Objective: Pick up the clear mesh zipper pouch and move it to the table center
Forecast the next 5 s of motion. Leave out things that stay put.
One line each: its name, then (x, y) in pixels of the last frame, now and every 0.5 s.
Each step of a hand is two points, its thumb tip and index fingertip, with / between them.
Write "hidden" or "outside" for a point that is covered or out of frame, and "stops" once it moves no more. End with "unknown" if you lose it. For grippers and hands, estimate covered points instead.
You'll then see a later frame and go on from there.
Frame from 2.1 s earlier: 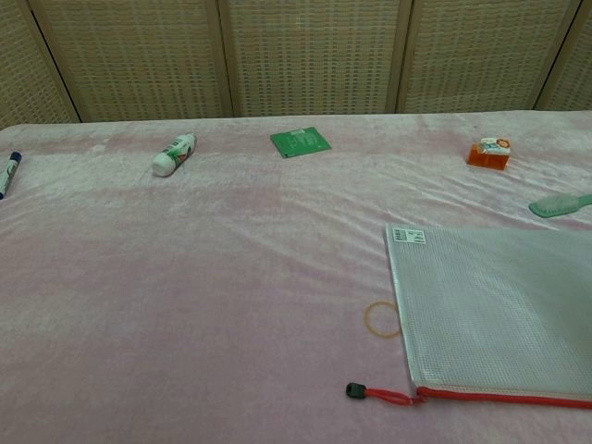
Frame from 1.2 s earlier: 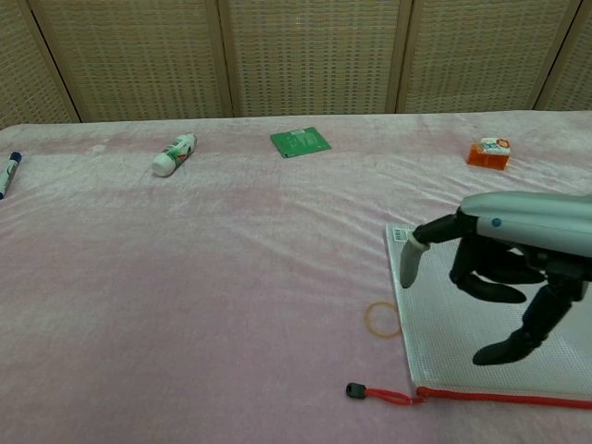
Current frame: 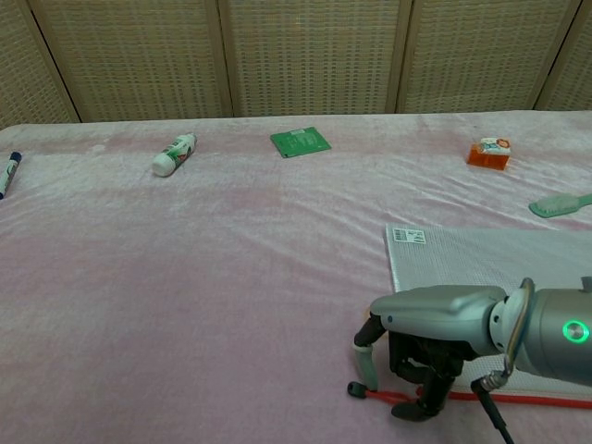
clear mesh pouch with red zipper: (538, 311) (538, 311) (538, 311) (532, 308) (505, 299) (452, 284) (388, 268) (379, 279) (380, 280) (384, 276) (391, 270)
left robot hand: outside outside outside outside outside outside outside (18, 201)/(53, 70) (149, 195)/(181, 103) (283, 200)/(309, 139) (307, 198)/(321, 157)
right robot hand: (392, 411)/(373, 388) (395, 407)/(384, 391) (390, 405)/(389, 396) (379, 383)/(379, 373) (349, 306)/(349, 297) (309, 198)/(311, 189) (260, 98)/(262, 88) (277, 116)/(279, 106) (283, 117)/(285, 107) (286, 107)/(289, 98) (291, 102)/(294, 93)

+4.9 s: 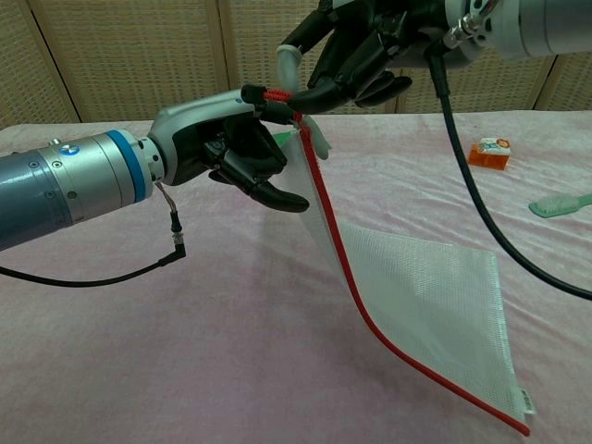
clear mesh pouch with red zipper: (390, 273) (393, 256) (390, 232) (385, 197) (374, 166) (351, 146) (336, 135) (328, 126) (325, 118) (321, 106) (320, 101)
left robot hand: (307, 205)/(326, 156) (305, 170)/(303, 161) (313, 150)/(307, 141) (312, 133)/(303, 123) (306, 117)/(296, 107) (303, 94)/(292, 86) (300, 71)/(289, 64) (302, 44)/(290, 38) (298, 17)/(286, 13) (279, 0)/(268, 0) (262, 0)/(251, 0)
right robot hand: (288, 102)/(291, 93) (303, 103)/(306, 93) (320, 121)/(321, 111) (328, 135)/(329, 125) (332, 141)/(333, 130) (346, 137)/(348, 125) (360, 134)/(363, 123) (368, 133)/(371, 122) (383, 152)/(387, 141) (412, 183)/(415, 172) (444, 211)/(448, 201)

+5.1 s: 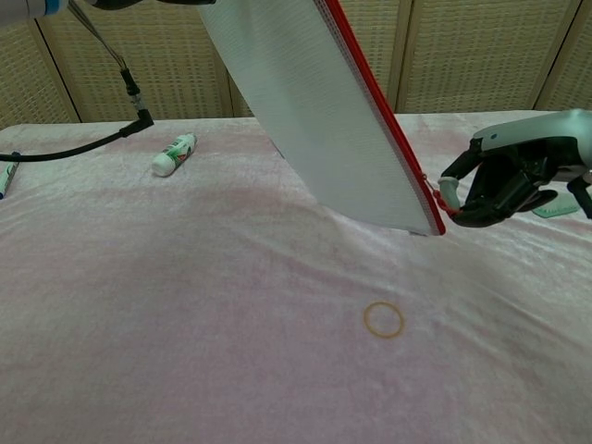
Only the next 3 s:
clear mesh pouch with red zipper: (319, 100) (316, 94) (319, 95) (320, 96) (303, 134) (233, 279) (233, 279)
left robot hand: (259, 0)/(248, 0) (246, 0)/(235, 0) (245, 0)/(234, 0) (243, 0)/(232, 0) (235, 0)/(226, 0) (211, 0)/(213, 0) outside
right robot hand: (450, 216)/(454, 207) (485, 233)/(487, 224) (497, 238)/(500, 229) (505, 238)/(508, 228) (514, 233)/(504, 208) (539, 229)/(479, 142) outside

